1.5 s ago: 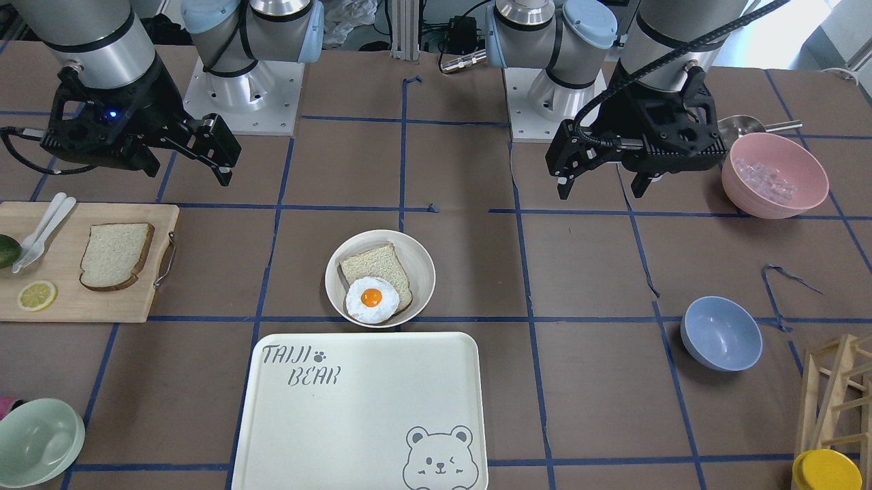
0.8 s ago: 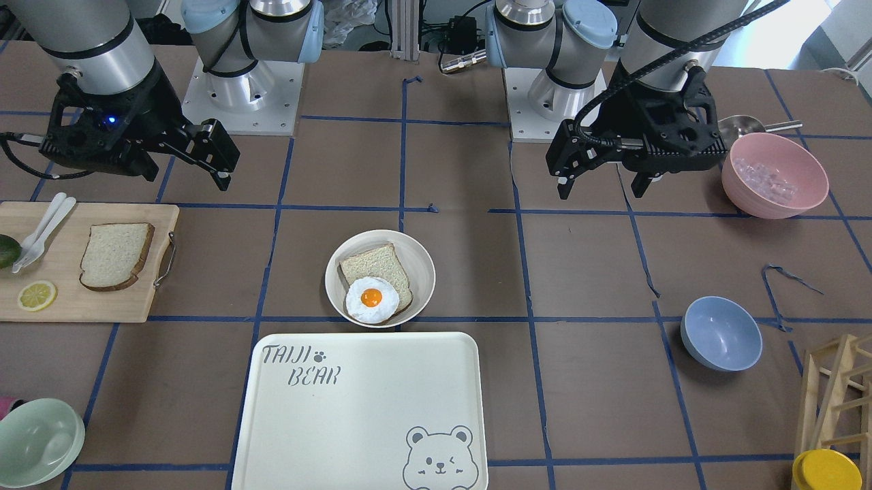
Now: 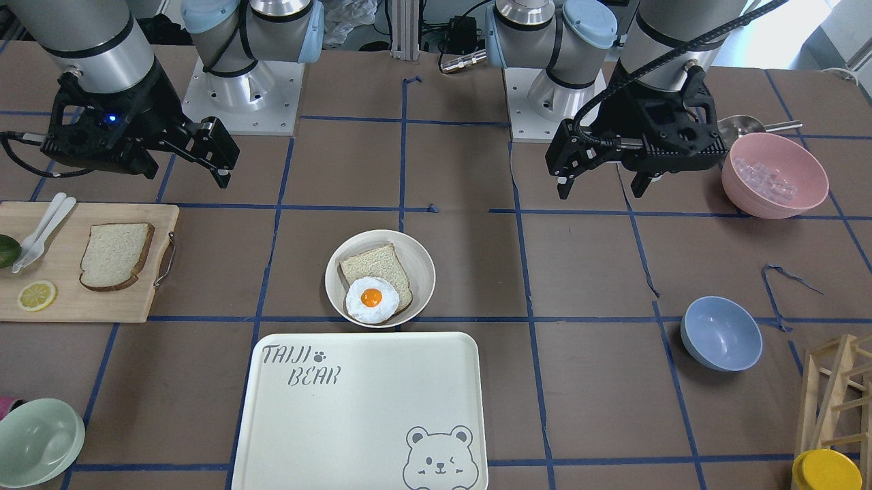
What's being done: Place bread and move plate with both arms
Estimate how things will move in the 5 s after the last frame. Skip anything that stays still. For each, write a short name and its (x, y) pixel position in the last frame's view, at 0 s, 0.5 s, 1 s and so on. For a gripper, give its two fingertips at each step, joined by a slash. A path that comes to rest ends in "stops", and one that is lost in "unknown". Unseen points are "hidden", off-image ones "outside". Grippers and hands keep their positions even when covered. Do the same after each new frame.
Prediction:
robot's right gripper: (225, 183)/(159, 175) (224, 184)/(158, 176) (223, 184)/(157, 175) (223, 184)/(157, 176) (223, 184)/(157, 176) (224, 184)/(157, 175) (224, 184)/(159, 175) (225, 184)/(159, 175) (216, 190)/(151, 180) (153, 228)/(96, 209) (126, 260)/(85, 242)

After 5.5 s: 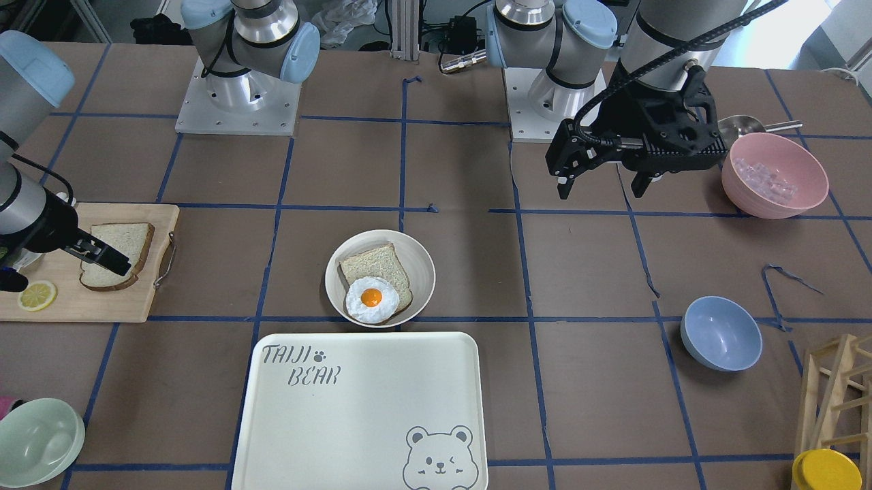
bread slice with dark crust: (116, 256) (116, 256) (116, 256) (115, 255) (112, 254) (107, 251) (102, 248) (135, 249) (236, 257) (337, 265) (371, 271)
robot's right gripper: (125, 280)/(89, 262) (134, 286)/(100, 269) (136, 284)/(107, 269) (136, 284)/(109, 270) (128, 280)/(118, 275) (122, 276)/(119, 274) (105, 264)/(102, 262) (109, 251)/(107, 249) (218, 259)/(215, 256) (342, 270)/(339, 267) (382, 273)/(379, 271)

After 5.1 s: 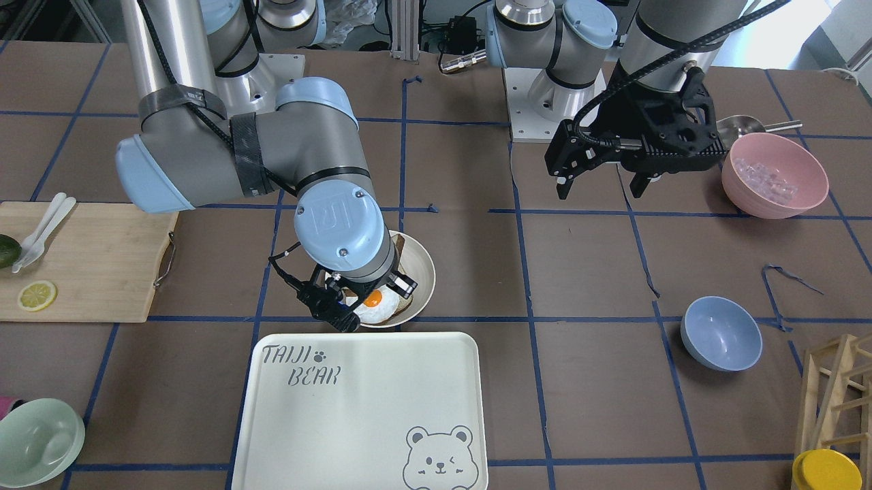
bread slice with dark crust: (376, 272) (375, 283) (375, 293) (376, 301) stops
robot's left gripper: (630, 193)/(564, 195) (630, 193)/(564, 195) (630, 193)/(564, 195) (630, 193)/(564, 195) (630, 193)/(564, 195) (626, 192)/(561, 194) (593, 196)/(532, 195) (542, 218)/(489, 220) (516, 235)/(471, 242) (489, 243)/(446, 253) (473, 256)/(431, 269)
robot's right gripper: (385, 274)/(383, 272) (384, 279)/(381, 277) (389, 297)/(386, 295) (405, 308)/(372, 286) (402, 302)/(360, 274) (334, 299)/(284, 271) (254, 273)/(201, 249) (230, 269)/(176, 243) stops

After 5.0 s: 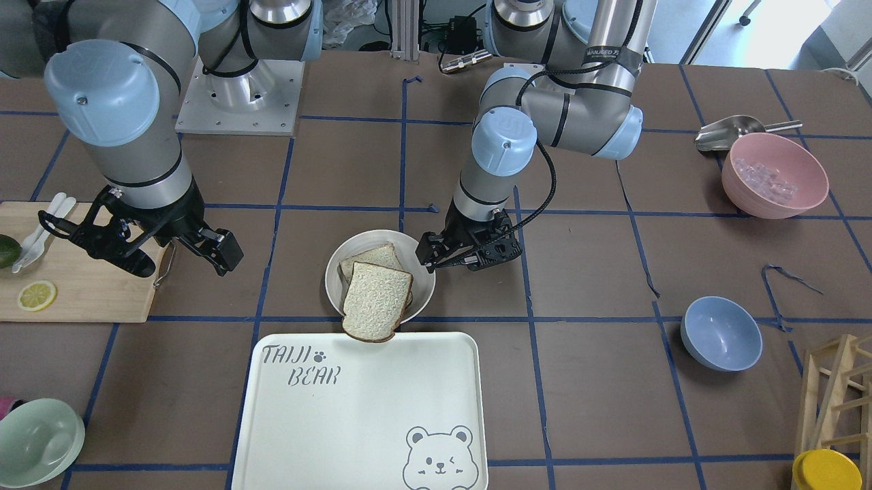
bread slice with dark crust: (376, 301) (376, 301) (376, 301) (376, 301) (375, 301) (372, 301) (368, 302) (364, 303) (357, 304) (350, 305) (343, 358)
round white plate: (380, 278) (380, 278) (380, 278) (380, 278) (379, 278) (375, 278) (371, 278) (367, 278) (362, 278) (358, 278) (350, 324)
pale bread slice: (375, 278) (375, 278) (375, 278) (375, 278) (373, 277) (370, 277) (367, 277) (363, 276) (358, 276) (353, 276) (345, 321)
robot's left gripper: (474, 256)/(432, 268) (464, 259)/(423, 272) (462, 260)/(421, 272) (462, 260)/(421, 272) (460, 261)/(421, 273) (441, 263)/(417, 270) (424, 263)/(422, 264) (418, 260)/(416, 260) (411, 259)/(409, 259) (412, 266)/(410, 266) (411, 304)/(409, 304)
robot's right gripper: (225, 269)/(171, 243) (223, 270)/(170, 243) (221, 227)/(163, 204) (249, 183)/(184, 176) (251, 181)/(186, 176) (251, 181)/(186, 176) (251, 181)/(186, 177) (250, 182)/(185, 177) (250, 182)/(184, 177) (256, 185)/(192, 181) (252, 174)/(185, 169)

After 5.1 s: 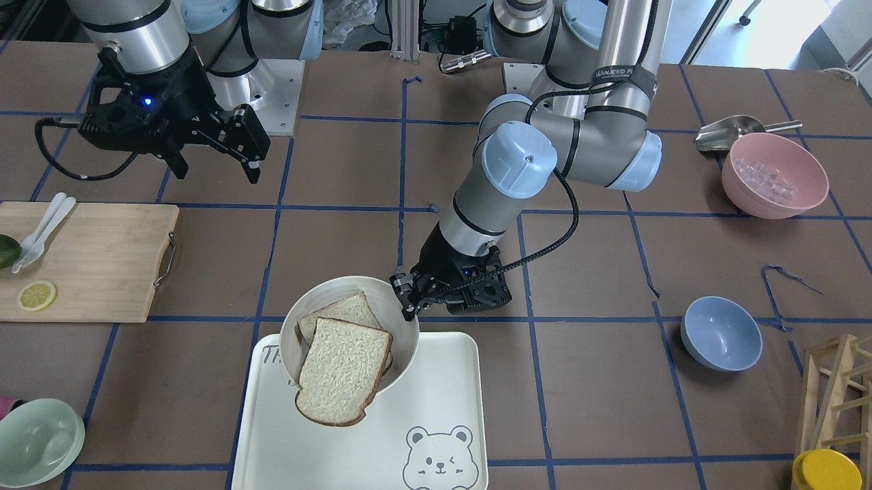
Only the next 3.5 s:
bread slice with dark crust: (342, 372) (348, 417) (353, 460) stops
round white plate: (349, 336) (353, 385) (357, 430) (358, 426) stops
pale bread slice: (343, 332) (348, 380) (352, 424) (354, 420) stops
robot's left gripper: (409, 318)/(407, 318) (411, 391)/(409, 392) (416, 407)/(414, 408) (418, 396)/(414, 398) (435, 390)/(400, 398) (490, 368)/(435, 372) (572, 289)/(506, 287) (627, 194)/(560, 194)
robot's right gripper: (256, 182)/(190, 178) (257, 183)/(192, 179) (252, 175)/(187, 171) (253, 162)/(186, 158) (251, 157)/(184, 153) (247, 148)/(180, 143) stops

